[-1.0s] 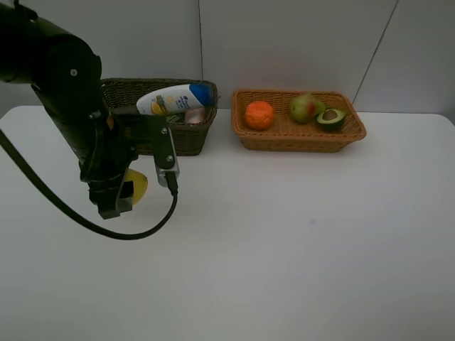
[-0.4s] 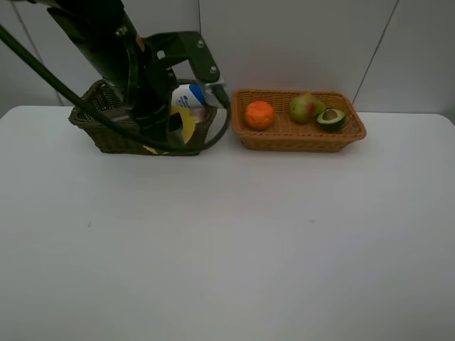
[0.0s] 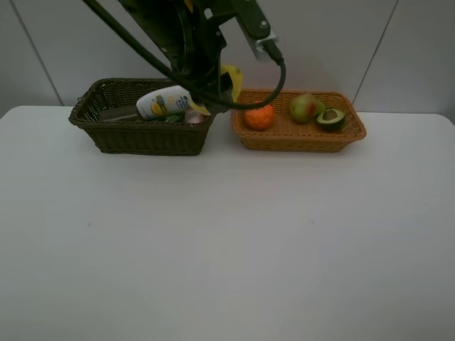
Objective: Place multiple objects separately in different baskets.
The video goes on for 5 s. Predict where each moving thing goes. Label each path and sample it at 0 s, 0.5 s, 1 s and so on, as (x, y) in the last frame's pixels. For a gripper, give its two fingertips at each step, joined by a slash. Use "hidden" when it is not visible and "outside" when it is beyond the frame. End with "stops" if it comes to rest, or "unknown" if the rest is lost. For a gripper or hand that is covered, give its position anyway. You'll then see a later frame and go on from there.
yellow lemon: (224, 85) (256, 74) (267, 76) (275, 85) (282, 94) (286, 96) (287, 96) (280, 123) (281, 121) stops
black robot gripper: (221, 109)/(230, 85) (255, 97)/(265, 74) (265, 102)/(274, 80) (271, 113)/(280, 92) (278, 125)/(286, 103) (281, 130)/(289, 107) (285, 123)/(293, 101) (289, 120)/(298, 100) (290, 121)/(298, 102) (287, 114)/(296, 95) (272, 91)/(281, 63)

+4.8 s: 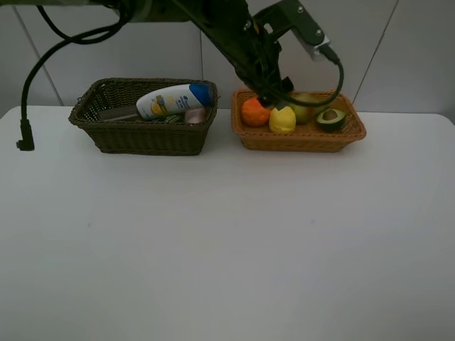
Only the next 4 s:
black robot gripper: (283, 106)/(291, 86) (252, 72)/(262, 32) (158, 129)/(143, 82) (68, 210)/(39, 165) (21, 278)/(0, 270) outside outside outside outside

